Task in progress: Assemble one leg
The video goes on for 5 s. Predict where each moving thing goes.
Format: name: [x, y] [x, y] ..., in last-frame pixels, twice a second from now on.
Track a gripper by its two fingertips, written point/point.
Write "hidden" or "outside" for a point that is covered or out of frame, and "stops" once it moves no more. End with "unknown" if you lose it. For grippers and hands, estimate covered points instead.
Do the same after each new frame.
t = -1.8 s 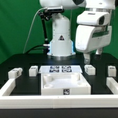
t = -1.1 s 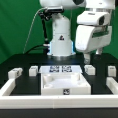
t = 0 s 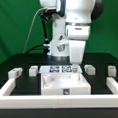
white square tabletop: [65, 84] [65, 84] [65, 84] [65, 84] [65, 85] [73, 85] [85, 87] [90, 88] stops
gripper: [75, 72]/[74, 66] [65, 74]/[62, 68] [62, 80]/[60, 73] [61, 78]/[61, 75] [61, 77]/[61, 76] [68, 77]/[68, 76] [83, 79]/[83, 78] [85, 81]/[85, 80] [86, 83]/[84, 78] [87, 84]/[84, 77] [89, 73]/[88, 68]

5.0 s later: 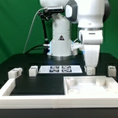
gripper: [89, 73]/[88, 68] [90, 70]/[91, 65] [90, 70]/[99, 65] [98, 68]/[113, 66] [100, 67]/[116, 66] [101, 65]/[117, 64] [101, 64]/[116, 64] [101, 65]/[117, 65] [104, 69]/outside [102, 70]/[116, 70] [106, 70]/[112, 70]

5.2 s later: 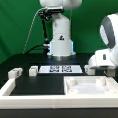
white table leg: [110, 71] [107, 63] [105, 62] [103, 60] [96, 53] [100, 55] [104, 57] [107, 59] [111, 65] [107, 71] [112, 77]
gripper: [106, 70]/[112, 70] [103, 63]/[110, 62] [104, 58]/[111, 58] [101, 62]/[108, 61] [91, 54]/[99, 53] [94, 55]/[101, 54] [100, 59]/[108, 57] [100, 59]/[108, 58] [105, 67]/[113, 66] [101, 72]/[109, 71] [105, 77]/[114, 76]

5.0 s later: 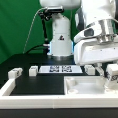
white table leg: [112, 77] [112, 74] [112, 74] [110, 76] [112, 77] [111, 78] [110, 80] stops
gripper: [105, 77]/[114, 76] [107, 77]/[115, 75] [106, 73]/[114, 72] [102, 77]/[111, 76] [106, 78]/[114, 77] [105, 79]/[113, 78] [104, 82]/[113, 81] [99, 83]/[117, 80] [99, 78]/[117, 75] [99, 77]/[117, 74] [100, 78]/outside

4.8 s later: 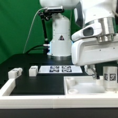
white table leg: [110, 80] [110, 80] [110, 80] [109, 80] [108, 80] [108, 80] [109, 80] stops
gripper: [99, 79]/[117, 75] [101, 78]/outside [106, 77]/[114, 75] [104, 77]/[114, 76] [102, 78]/[110, 78] [101, 77]/[106, 78] [98, 77]/[113, 78] [98, 77]/outside [99, 77]/outside [104, 77]/[116, 76] [104, 77]/[114, 77]

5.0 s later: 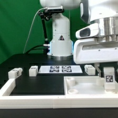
gripper: [104, 77]/[114, 77] [103, 78]/[112, 78] [104, 77]/[109, 78] [101, 76]/[114, 79] [99, 77]/outside [101, 77]/outside [104, 77]/outside [107, 77]/[116, 77] [107, 76]/[117, 77] [108, 76]/[115, 78] [110, 76]/[114, 78]

